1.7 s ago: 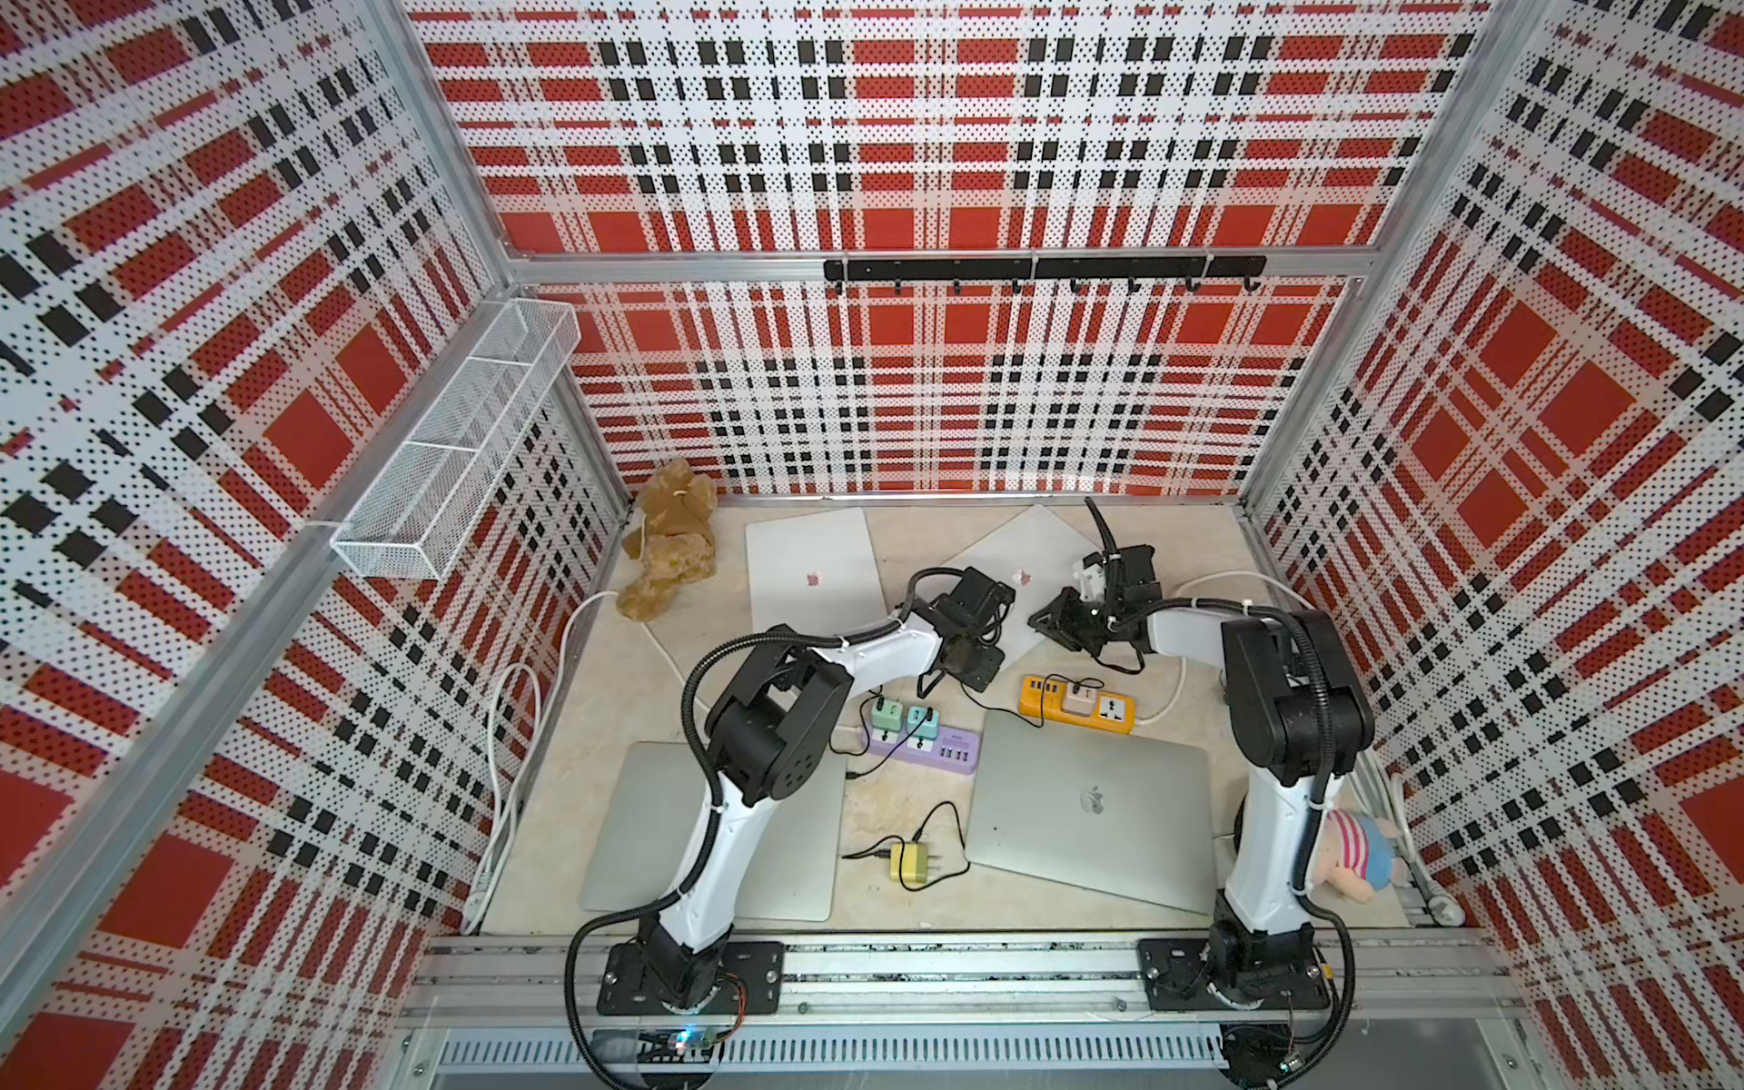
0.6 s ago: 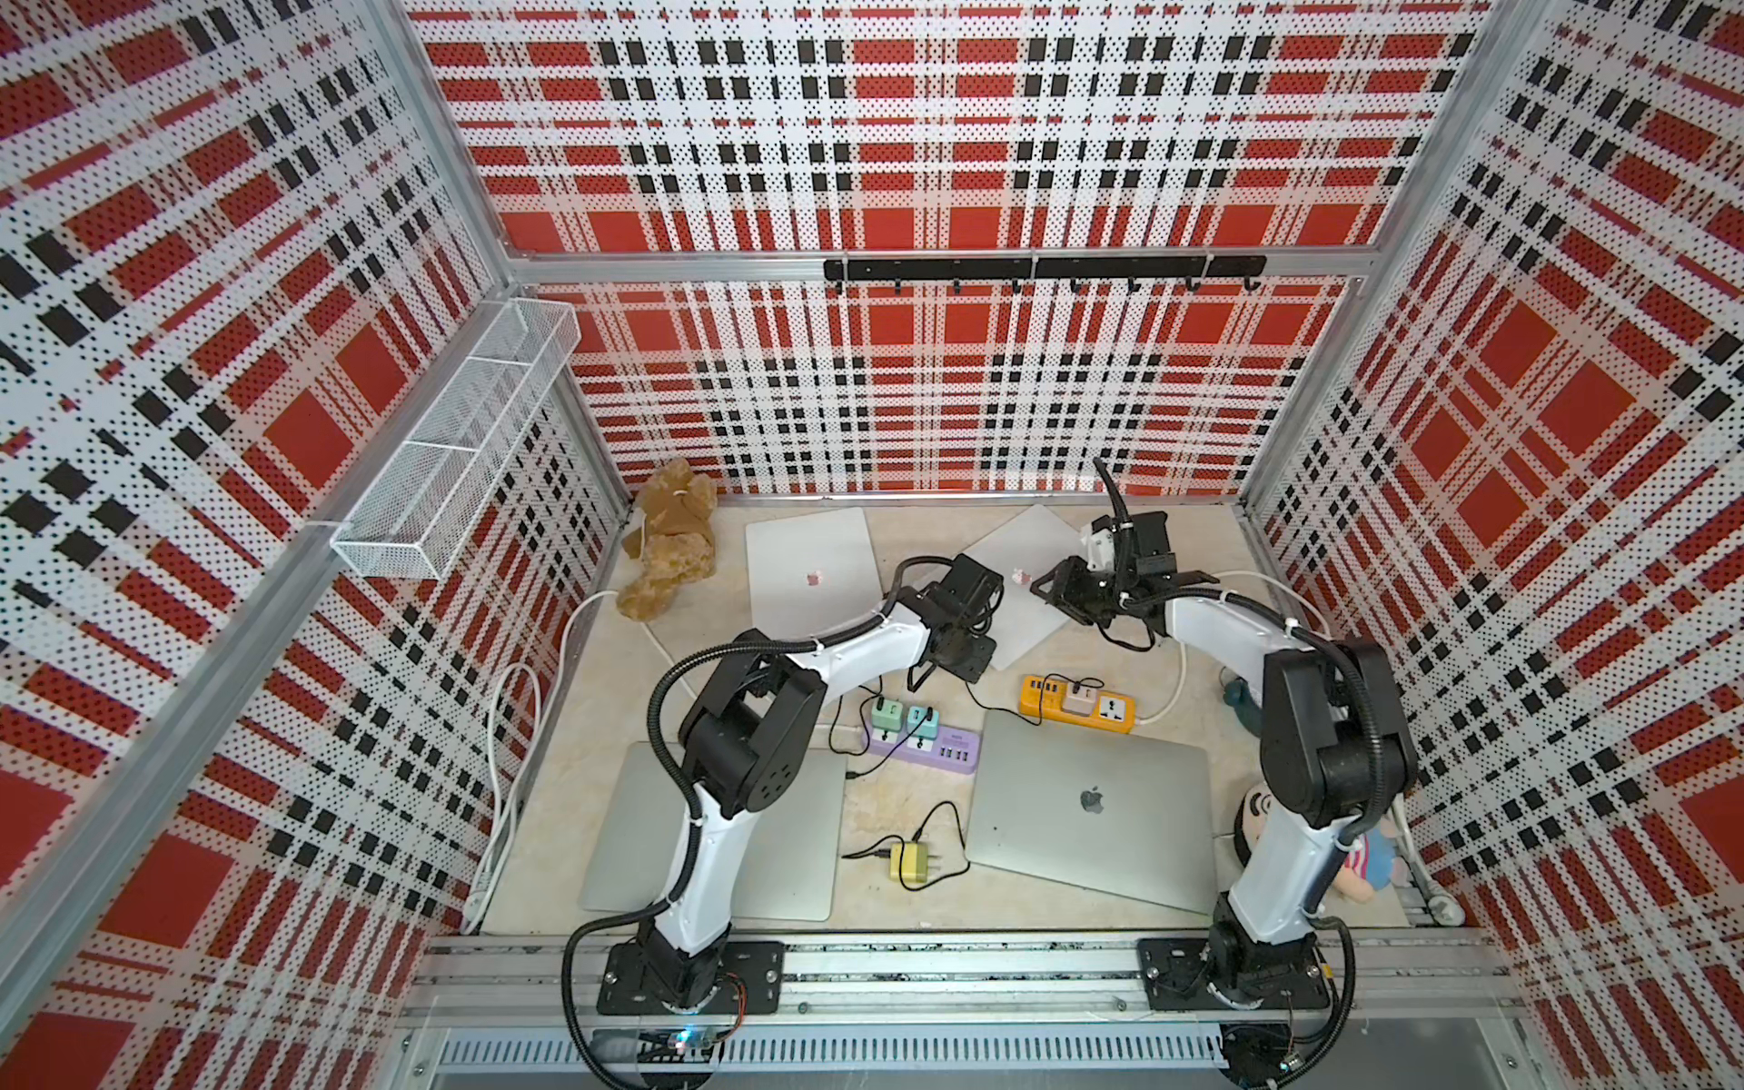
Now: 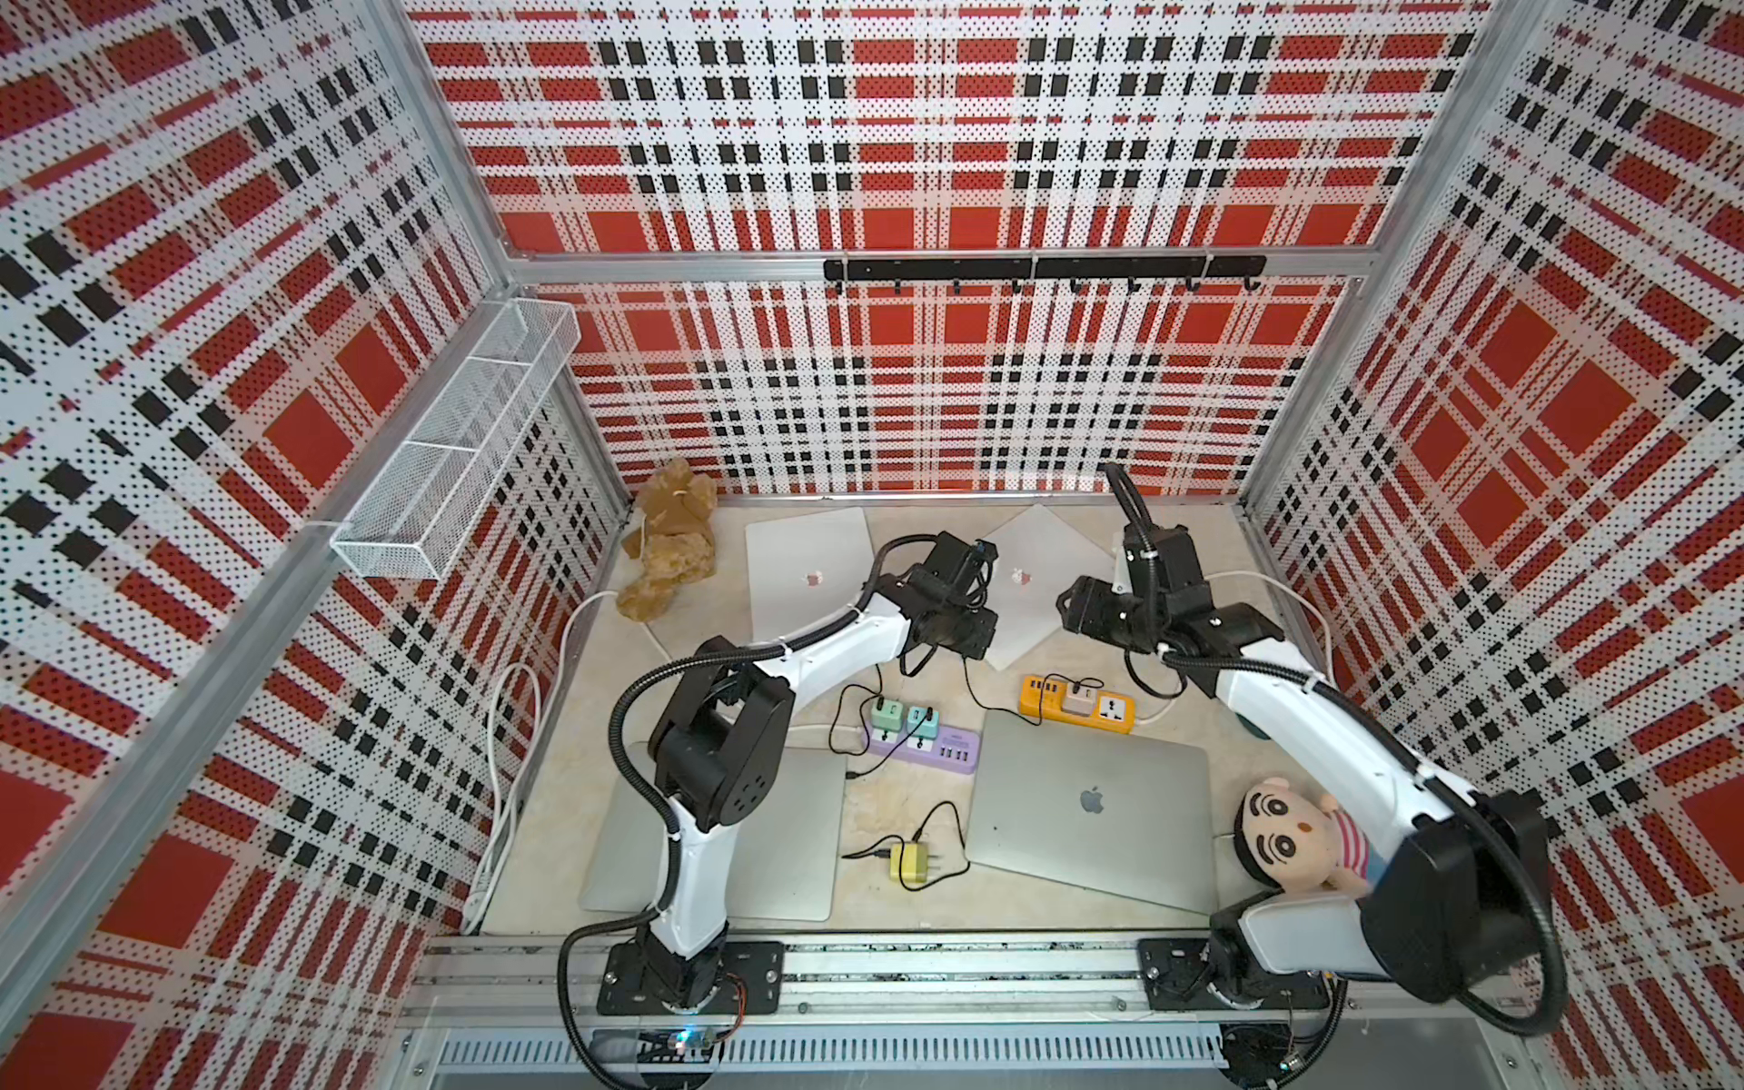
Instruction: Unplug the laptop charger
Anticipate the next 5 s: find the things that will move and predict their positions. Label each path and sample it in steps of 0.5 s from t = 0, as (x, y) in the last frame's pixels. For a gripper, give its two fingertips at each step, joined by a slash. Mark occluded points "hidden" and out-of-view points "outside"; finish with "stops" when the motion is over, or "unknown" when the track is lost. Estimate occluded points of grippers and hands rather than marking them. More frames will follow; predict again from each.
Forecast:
robot's left gripper: (975, 629)/(992, 636) (1026, 660)/(1028, 661) (1030, 686)/(1031, 686) stops
robot's right gripper: (1058, 600)/(1095, 612) (1091, 676)/(1140, 688) (1089, 708)/(1141, 722) (1077, 703)/(1127, 717) (1068, 702)/(1116, 715) (1062, 701)/(1107, 713) (1060, 688)/(1098, 697) stops

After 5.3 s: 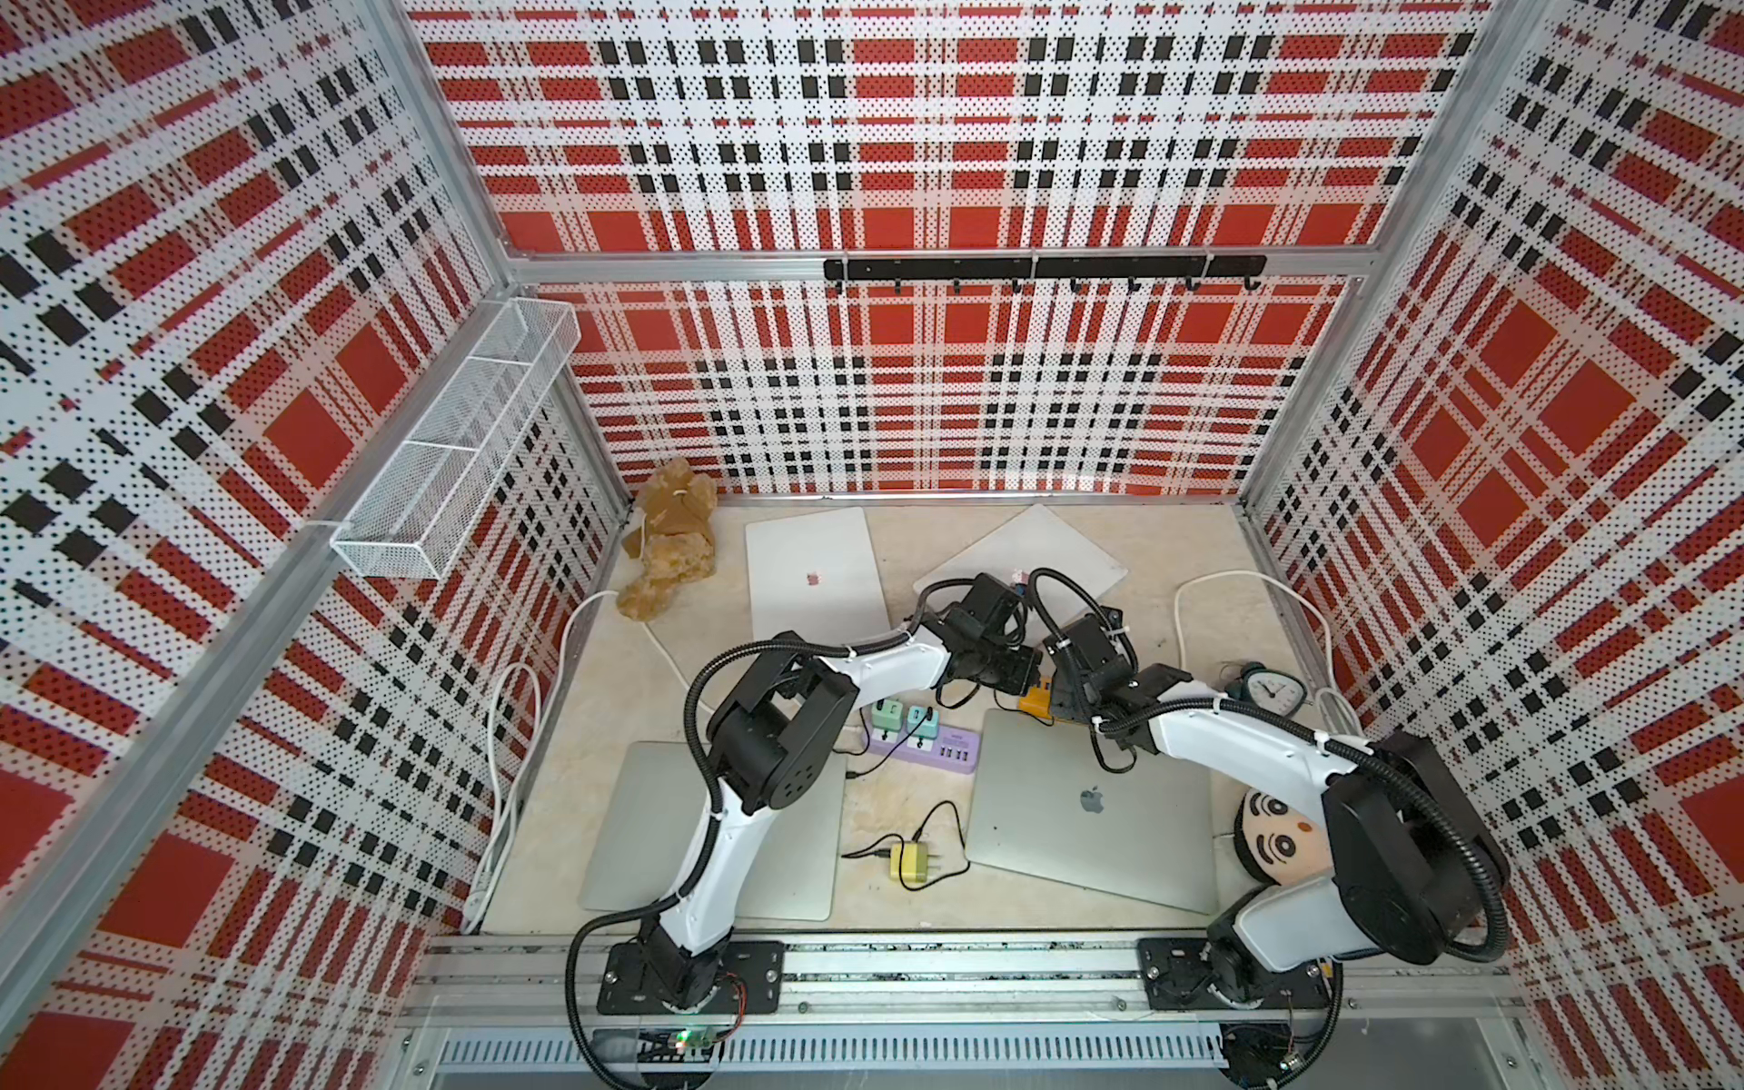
pink charger with black cable: hidden hidden hidden (1071, 686) (1072, 683) (1075, 681) (1076, 681) (1076, 679) (1080, 669) (1100, 646) (1133, 624)
robot's left gripper: (1036, 681)/(1037, 681) (1036, 680)/(1037, 681) (1035, 681)/(1036, 681) (1035, 680)/(1036, 681) (1025, 680)/(1026, 680) (1010, 664)/(1011, 664) (1007, 690)/(1008, 690) (1019, 704)/(1020, 704) (998, 685)/(999, 686) (975, 650)/(976, 650) (968, 649)/(969, 649)
robot's right gripper: (1062, 688)/(1091, 695) (1065, 685)/(1094, 692) (1063, 672)/(1093, 679) (1067, 667)/(1097, 674) (1066, 661)/(1096, 668) (1068, 657)/(1098, 664) (1069, 657)/(1099, 665) (1070, 659)/(1100, 666) (1066, 634)/(1096, 641) (1087, 601)/(1118, 608) (1135, 581)/(1167, 589)

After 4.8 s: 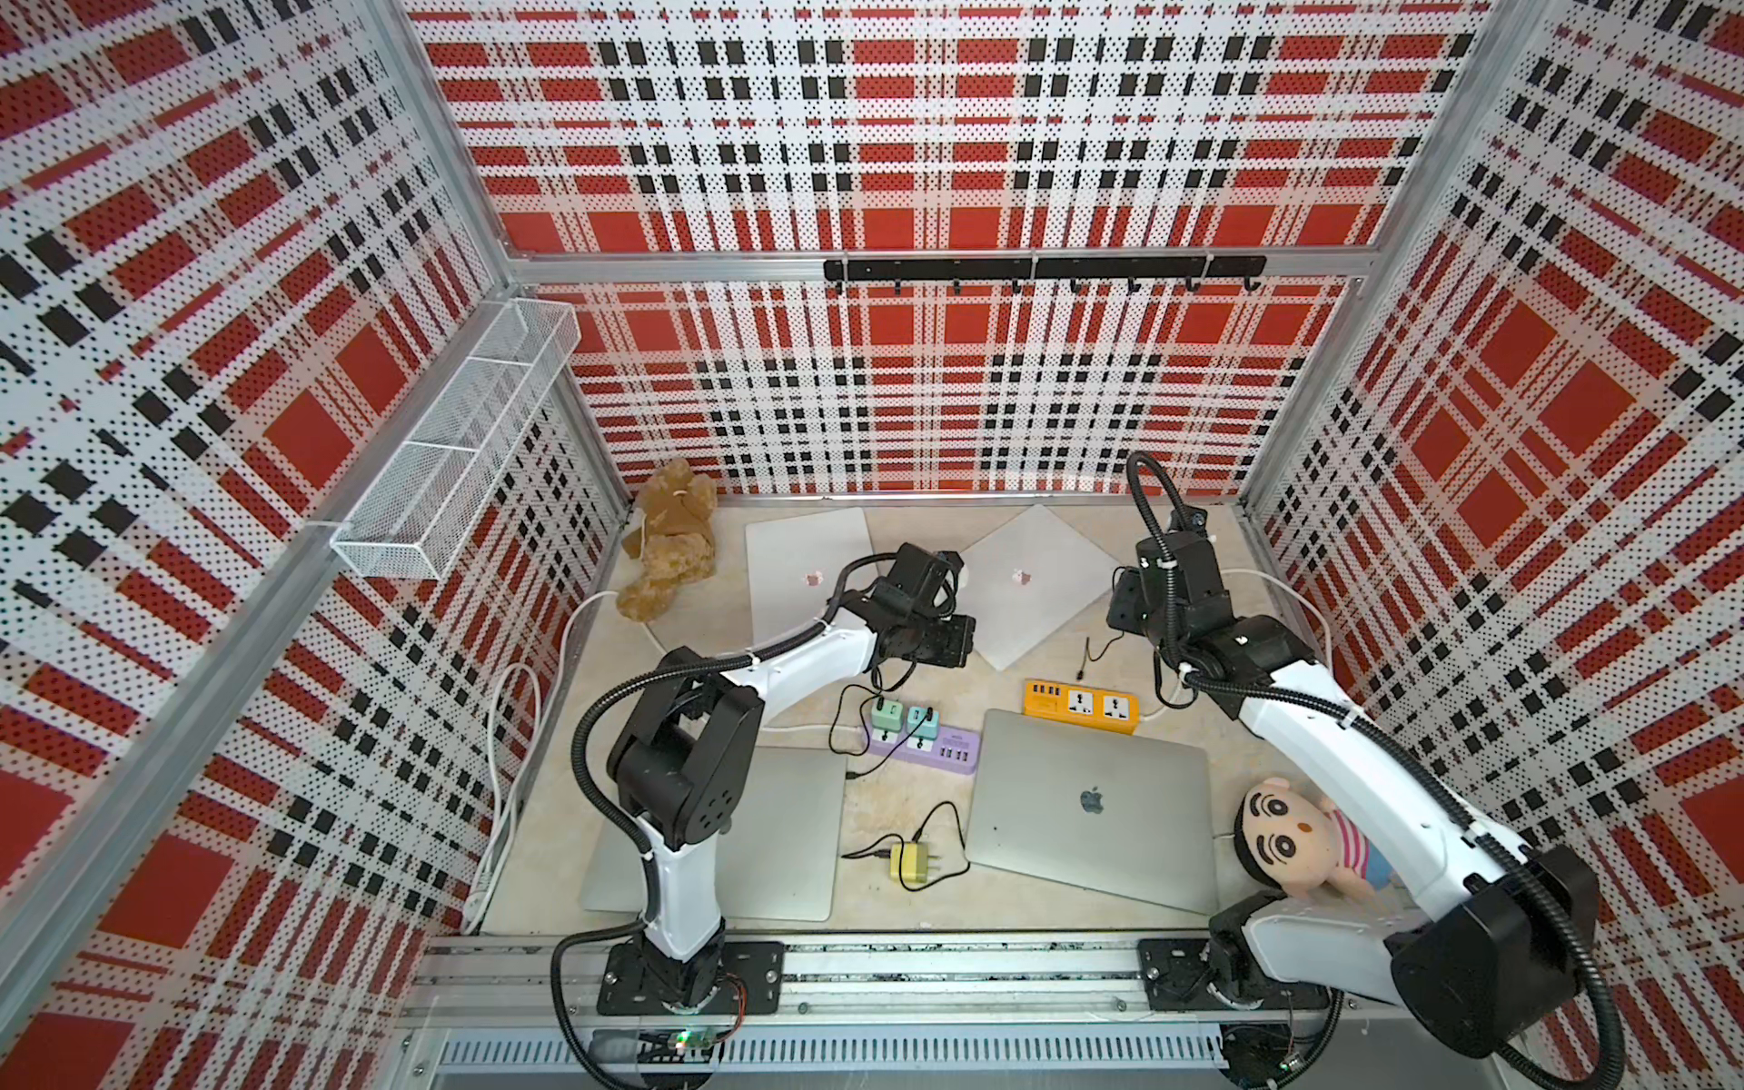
pink charger with black cable: (1125, 624) (1141, 629) (1137, 649) (1144, 665) (1149, 677) (1151, 682) (1152, 686) (1153, 689) (1153, 689) (1153, 689) hidden
robot's left gripper: (969, 647)/(971, 647) (965, 656)/(966, 656) (964, 659)/(966, 659) (962, 664)/(964, 664) (964, 664)/(965, 664) (965, 665)/(966, 665) (964, 667)/(966, 667) (966, 663)/(967, 663) (963, 630)/(966, 631) (914, 631)/(916, 631) (842, 700)/(843, 699)
robot's right gripper: (1123, 582)/(1156, 590) (1127, 605)/(1157, 613) (1135, 629)/(1164, 638) (1142, 646)/(1170, 655) (1141, 665)/(1168, 675) (1143, 659)/(1169, 671) (1144, 665)/(1174, 680) (1149, 655)/(1184, 673) (1154, 629)/(1193, 644) (1068, 640)/(1104, 633) (997, 713)/(1022, 676)

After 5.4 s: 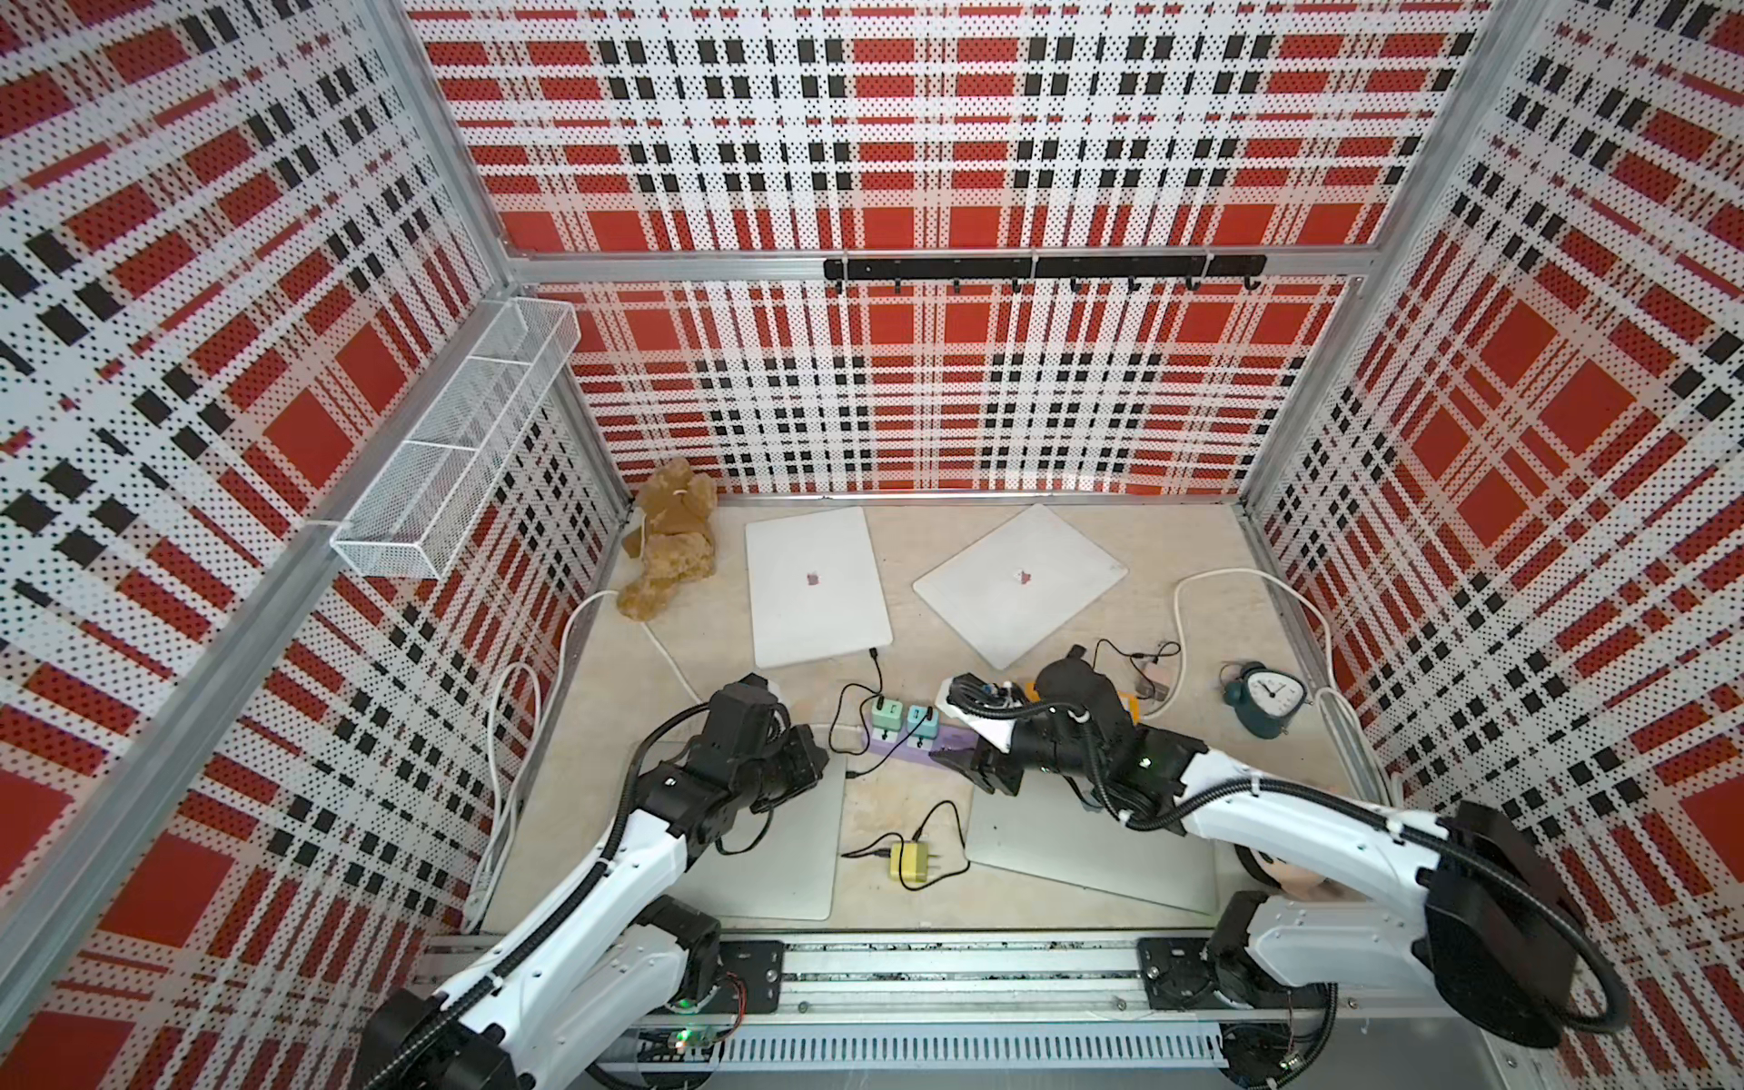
robot's right gripper: (931, 757)/(946, 712) (892, 775)/(898, 739) (884, 789)/(888, 755) (881, 790)/(884, 758) (872, 788)/(875, 758) (861, 779)/(863, 757) (853, 782)/(855, 760) stops

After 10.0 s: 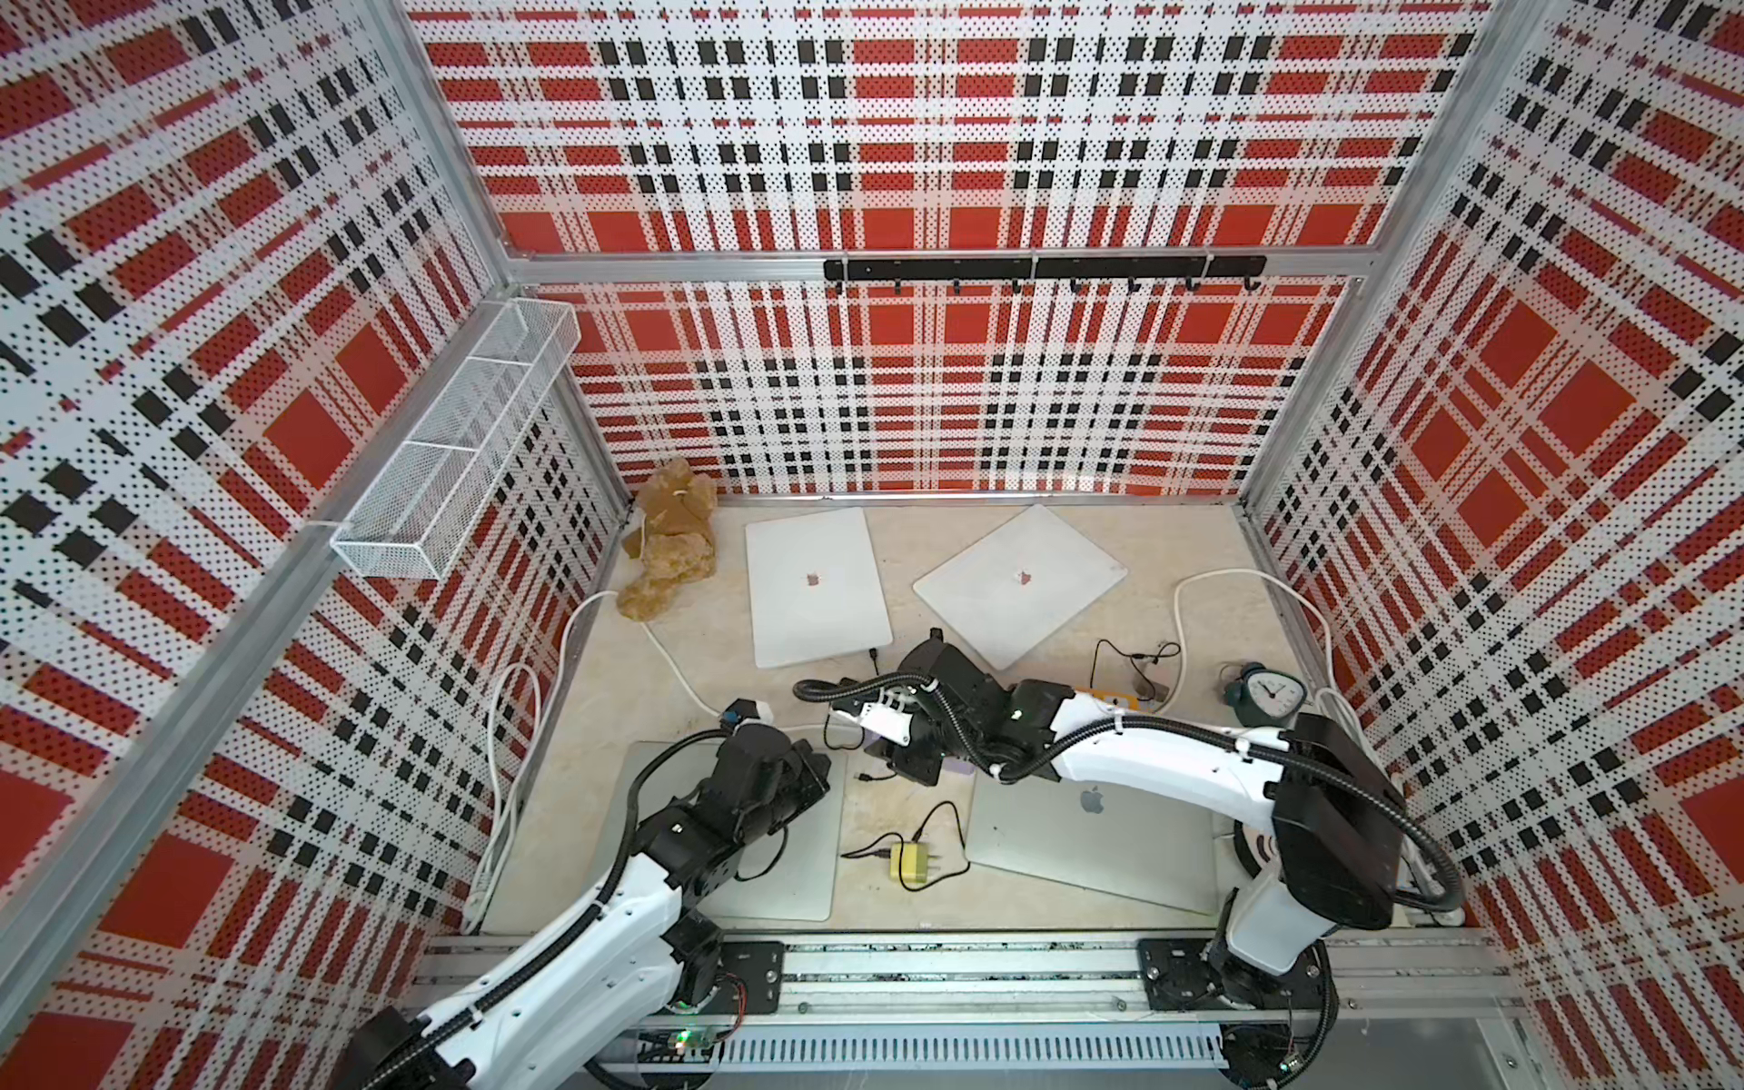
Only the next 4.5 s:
robot's left gripper: (825, 762)/(826, 761) (829, 732)/(838, 726) (846, 708)/(872, 697) (885, 691)/(918, 683) (902, 699)/(937, 699) (908, 701)/(945, 705) stops
robot's right gripper: (867, 753)/(874, 727) (921, 715)/(938, 691) (961, 701)/(987, 687) (994, 705)/(1023, 704) (995, 714)/(1019, 720) (995, 720)/(1018, 726) (991, 726)/(1014, 732) (983, 726)/(1006, 732) (972, 727)/(986, 734) (967, 738)/(972, 742)

